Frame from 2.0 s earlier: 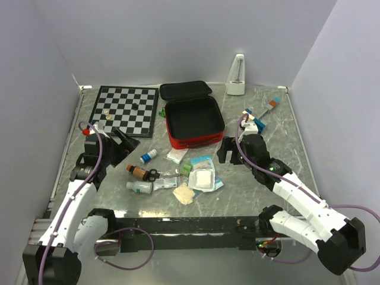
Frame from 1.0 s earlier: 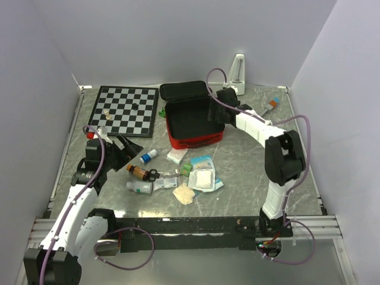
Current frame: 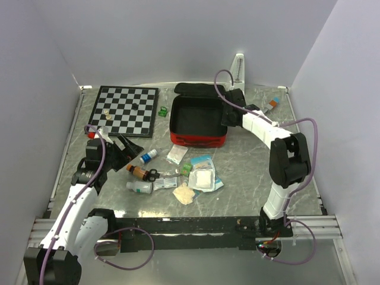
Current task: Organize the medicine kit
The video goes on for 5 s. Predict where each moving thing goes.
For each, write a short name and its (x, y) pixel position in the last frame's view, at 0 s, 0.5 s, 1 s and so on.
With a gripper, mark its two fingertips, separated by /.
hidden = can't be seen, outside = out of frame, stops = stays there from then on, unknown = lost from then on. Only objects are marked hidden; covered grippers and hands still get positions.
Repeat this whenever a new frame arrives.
red medicine case with black lid: (199, 115) (201, 115) (199, 117) (195, 125) (189, 131) (189, 131) (189, 131) (192, 132) (204, 137) (209, 135) (210, 135)
small white bottle with blue label: (148, 156) (148, 156) (148, 156) (148, 156) (142, 161) hidden hidden hidden hidden (142, 162) (142, 162)
small green packet: (186, 170) (186, 170) (186, 170) (185, 170) (184, 175) (184, 175) (184, 175) (183, 175) (181, 179) stops
small clear bag of white swabs: (177, 154) (177, 154) (176, 155) (168, 163) (163, 170) stops
white square gauze packet: (202, 179) (202, 179) (202, 179) (198, 185) (196, 192) (196, 192) (196, 192) (196, 193) (196, 197) stops
flat blue packet: (206, 173) (206, 173) (206, 173) (204, 183) (202, 190) (202, 190) (202, 190) (202, 191) (202, 194) stops
toy brick hammer: (259, 116) (259, 116) (259, 116) (259, 116) (259, 116) (259, 116) (259, 116) (261, 117) (267, 119) (273, 121) (273, 121)
robot's left gripper: (128, 159)/(142, 149) (128, 159)/(142, 149) (128, 159)/(142, 149) (128, 159)/(142, 149) (131, 160)/(144, 150) (151, 167)/(165, 160) (154, 169)/(165, 164) (163, 164)/(167, 163) (167, 163)/(171, 161) (170, 154)/(175, 152) (166, 150)/(172, 148)
robot's right gripper: (225, 123)/(225, 123) (229, 122)/(229, 122) (226, 128)/(226, 128) (218, 144)/(218, 144) (208, 154)/(219, 156) (216, 130)/(228, 132) (199, 111)/(215, 110) (197, 117)/(210, 115) (209, 130)/(223, 129) (202, 132)/(218, 130) (197, 158)/(213, 154)

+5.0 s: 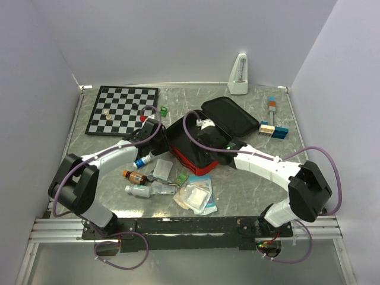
brown bottle with orange cap: (135, 178) (135, 178) (135, 178) (135, 178) (135, 179) (134, 180) (137, 159) (186, 120) (193, 125) (191, 129) (190, 130)
white bottle with green label: (138, 191) (138, 191) (138, 191) (138, 193) (138, 195) (138, 198) stops
robot's left gripper: (166, 150)/(171, 148) (155, 159)/(163, 156) (136, 166)/(153, 156) (123, 172)/(135, 157) (129, 184)/(141, 170) (131, 185)/(138, 177) (129, 159)/(137, 153) (183, 125)/(190, 129) (190, 125)/(194, 131) (187, 126)/(193, 133) (188, 122)/(197, 131)
robot's right gripper: (196, 159)/(211, 154) (188, 164)/(202, 158) (186, 167)/(201, 160) (189, 162)/(205, 155) (192, 164)/(208, 157) (194, 162)/(210, 155) (197, 160)/(213, 154) (208, 153)/(225, 148) (211, 156)/(228, 152) (210, 159)/(227, 155) (212, 162)/(229, 158)

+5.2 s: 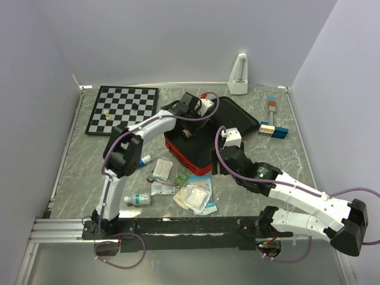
robot's left gripper: (187, 121)/(197, 131) (186, 137)/(191, 139) (186, 137)/(191, 139) (183, 131)/(191, 133) (136, 145)/(154, 139) (128, 178)/(142, 164) (115, 182)/(124, 162) (108, 185)/(117, 166) (104, 189)/(112, 169) stops
robot's right gripper: (212, 162)/(229, 158) (212, 163)/(228, 159) (212, 163)/(229, 159) (211, 163)/(228, 159) (209, 164)/(225, 159) (199, 170)/(214, 164) (159, 193)/(169, 175) (143, 203)/(150, 184) (134, 203)/(138, 187) (138, 206)/(143, 192) (140, 204)/(144, 195)

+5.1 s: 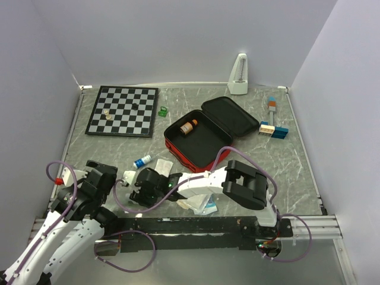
white bottle with green label: (138, 197) (156, 184) (197, 130) (201, 137) (198, 136) (195, 134) (195, 132) stops
robot's left gripper: (105, 188)/(113, 168) (107, 183)/(115, 163) (111, 176)/(119, 157) (120, 177)/(129, 158) (122, 175)/(132, 157) (122, 178)/(132, 160) (122, 177)/(133, 160) (124, 174)/(138, 159) (127, 167)/(145, 158) (132, 164)/(150, 159) (137, 163)/(146, 162)
robot's right gripper: (141, 204)/(144, 195) (153, 197)/(157, 188) (193, 137)/(202, 137) (199, 140)/(206, 143) (191, 130)/(203, 137) (199, 145)/(199, 145) (197, 142)/(197, 142) (198, 145)/(205, 145) (202, 157)/(211, 156) (206, 161)/(215, 160) (208, 161)/(216, 160)

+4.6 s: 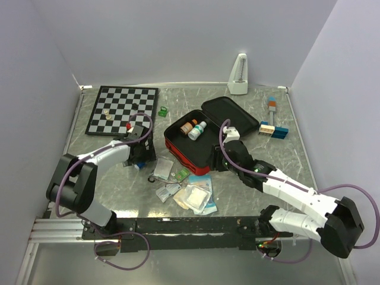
small white bottle with blue label: (142, 162) (151, 154) (177, 126) (217, 148) (217, 148) (217, 148) (215, 147) (206, 142) (203, 140) hidden (202, 136)
robot's left gripper: (132, 164)/(151, 160) (137, 162)/(145, 161) (169, 133)/(177, 133) (195, 141)/(204, 144) (201, 137)/(213, 143) (207, 146)/(218, 153) (213, 145)/(220, 150) (205, 140)/(211, 144) (198, 132)/(210, 139) (201, 143)/(201, 143) (199, 150)/(199, 150)
robot's right gripper: (207, 160)/(215, 159) (208, 161)/(217, 160) (215, 155)/(224, 154) (222, 155)/(232, 154) (221, 157)/(230, 156) stops

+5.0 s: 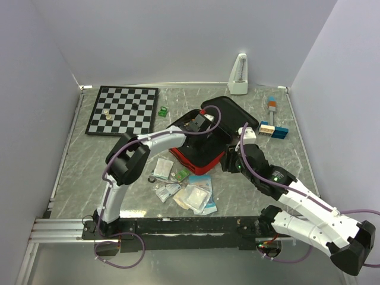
small green packet: (182, 175) (182, 175) (182, 175) (182, 175) hidden hidden hidden (180, 157) hidden hidden (207, 144)
robot's left gripper: (199, 149)/(199, 149) (202, 142)/(202, 142) (174, 140)/(192, 142) (166, 176)/(184, 181) (176, 171)/(192, 179) (177, 172)/(189, 178) (177, 173)/(184, 176) (177, 153)/(185, 156) (203, 135)/(209, 137) (210, 143)/(215, 146) (205, 137)/(215, 142)
robot's right gripper: (220, 159)/(229, 158) (220, 160)/(230, 159) (219, 162)/(228, 161) (218, 166)/(226, 165) (217, 169)/(225, 168) (217, 169)/(226, 168) (217, 169)/(226, 168) (219, 164)/(227, 163) (222, 159)/(231, 158) stops

